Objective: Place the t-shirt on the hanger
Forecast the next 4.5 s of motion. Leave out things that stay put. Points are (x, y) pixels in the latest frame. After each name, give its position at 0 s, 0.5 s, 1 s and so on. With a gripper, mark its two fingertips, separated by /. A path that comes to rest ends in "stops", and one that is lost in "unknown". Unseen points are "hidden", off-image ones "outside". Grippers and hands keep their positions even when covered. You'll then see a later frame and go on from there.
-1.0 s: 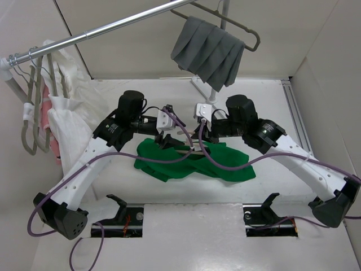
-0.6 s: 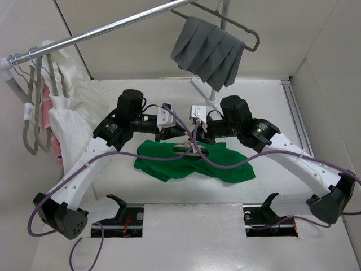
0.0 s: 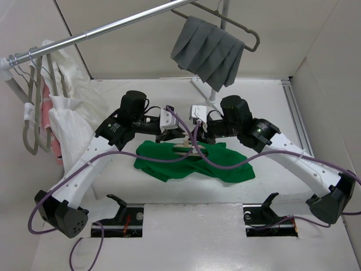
green t-shirt: (193, 161) (193, 162) (193, 162) (192, 157) (195, 135) (197, 87) (191, 54) (188, 52) (199, 63) (205, 67)
beige hanger: (190, 148) (189, 148) (188, 148) (189, 140) (194, 109) (203, 52) (203, 23) (199, 20) (205, 28) (210, 30)
robot's left gripper: (186, 133)/(186, 135) (185, 135)/(185, 138) (184, 135)/(184, 138) (184, 132)/(184, 134) (163, 98)/(178, 126) (151, 95)/(171, 121) (151, 104)/(169, 128) (149, 109)/(168, 131) (154, 119)/(171, 139) (150, 143)/(166, 158)
robot's right gripper: (188, 138)/(188, 137) (189, 147)/(190, 124) (200, 158)/(199, 139) (202, 150)/(202, 148) (213, 118)/(213, 117) (215, 58)/(216, 57) (211, 27)/(212, 27) (204, 31)/(206, 31) (214, 59)/(235, 46) (239, 125)/(258, 116)

